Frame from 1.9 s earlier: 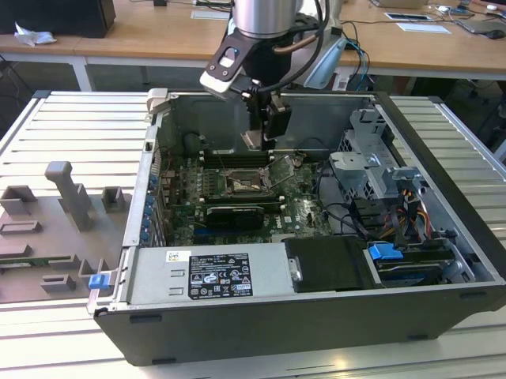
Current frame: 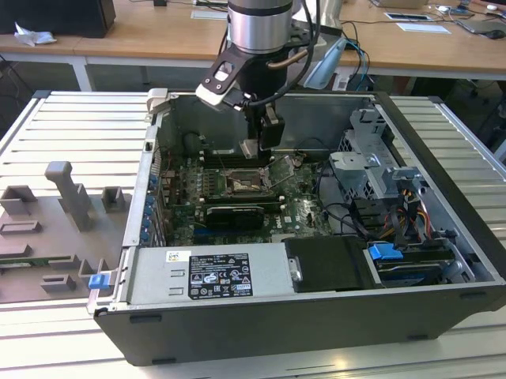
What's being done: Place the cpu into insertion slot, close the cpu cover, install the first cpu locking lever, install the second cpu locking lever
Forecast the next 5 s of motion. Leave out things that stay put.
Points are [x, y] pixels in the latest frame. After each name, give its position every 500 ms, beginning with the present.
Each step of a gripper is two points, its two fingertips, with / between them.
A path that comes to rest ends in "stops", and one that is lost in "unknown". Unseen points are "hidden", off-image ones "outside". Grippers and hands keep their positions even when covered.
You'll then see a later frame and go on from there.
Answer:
square silver CPU: [251, 148] [250, 152] [250, 156] [249, 161] [248, 165] [247, 168] [246, 171] [246, 173] [245, 176] stops
gripper: [263, 159]/[255, 142] [262, 162]/[255, 144] [261, 165]/[255, 148] [258, 173]/[253, 156] [255, 178]/[252, 161] [254, 179]/[251, 162] [251, 181]/[248, 165] [250, 185]/[247, 169] [249, 186]/[247, 170] stops

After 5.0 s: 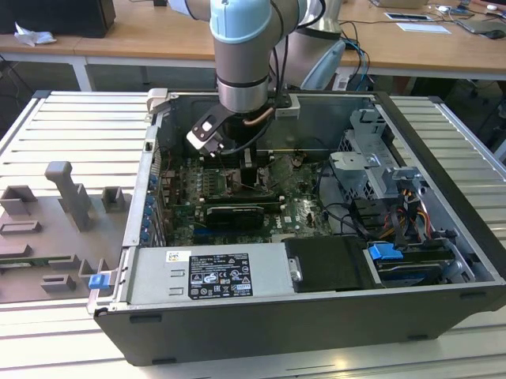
gripper: [248, 190]/[246, 174] [248, 191]/[246, 175] [249, 191]/[247, 175] [249, 192]/[247, 175] [249, 193]/[247, 174] [249, 189]/[247, 171] [248, 182]/[247, 177] [248, 179]/[248, 179] [248, 179]/[248, 179] [248, 178]/[248, 178] [251, 177]/[251, 177]

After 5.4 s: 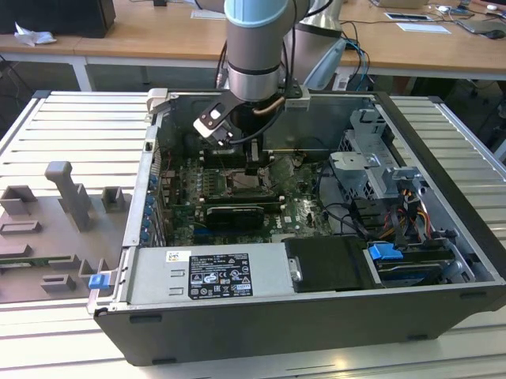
gripper: [251, 175]/[251, 175] [252, 171]/[252, 171] [253, 160]/[253, 160] [254, 154]/[254, 154] [262, 153]/[262, 153] [272, 155]/[272, 155] [272, 157]/[272, 157] [275, 157]/[275, 157] [281, 158]/[281, 158] [288, 158]/[288, 158] [293, 159]/[293, 159]

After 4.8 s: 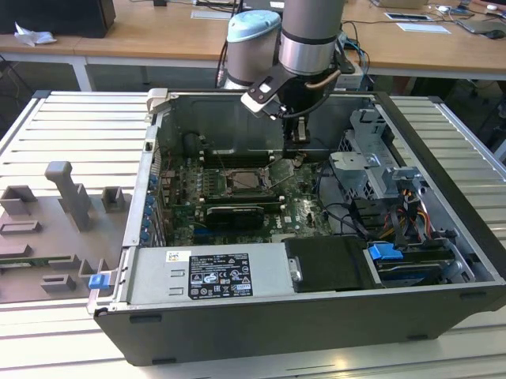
gripper: [292, 158]/[292, 158] [295, 160]/[295, 160] [300, 162]/[300, 162] [302, 163]/[302, 163] [300, 165]/[300, 164] [296, 164]/[296, 164] [295, 165]/[295, 164] stops

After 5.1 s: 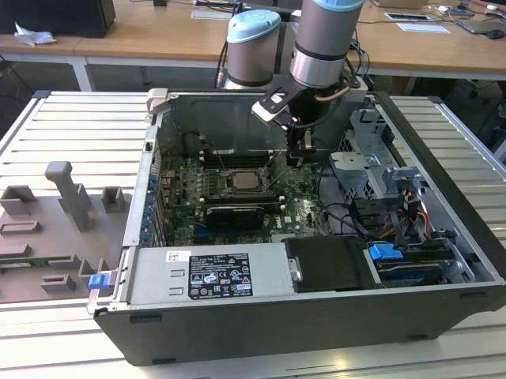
hinged metal CPU cover: [274, 168] [273, 168] [272, 168] [271, 168] [269, 168] [267, 168] [264, 169] [259, 172] [253, 175] [248, 179] [247, 179]
gripper: [291, 165]/[291, 164] [291, 165]/[290, 164] [289, 165]/[289, 164] [287, 165]/[287, 165] [286, 165]/[286, 165] [283, 165]/[283, 165] [277, 166]/[277, 166] [271, 167]/[271, 167] [267, 168]/[267, 168] [263, 171]/[263, 171] [259, 171]/[259, 171]

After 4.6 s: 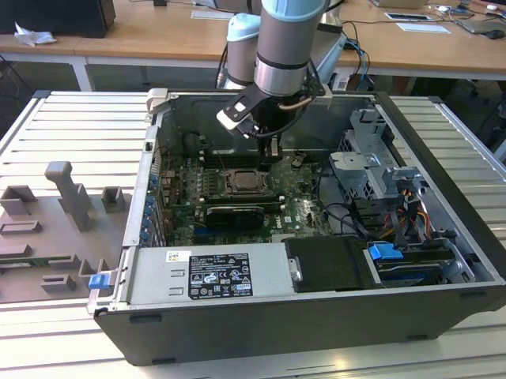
gripper: [263, 171]/[263, 171] [258, 171]/[258, 171] [254, 172]/[254, 172] [250, 172]/[250, 172] [247, 172]/[247, 172] [246, 172]/[246, 172] [246, 171]/[246, 171] [247, 163]/[247, 163] [247, 157]/[247, 157] stops

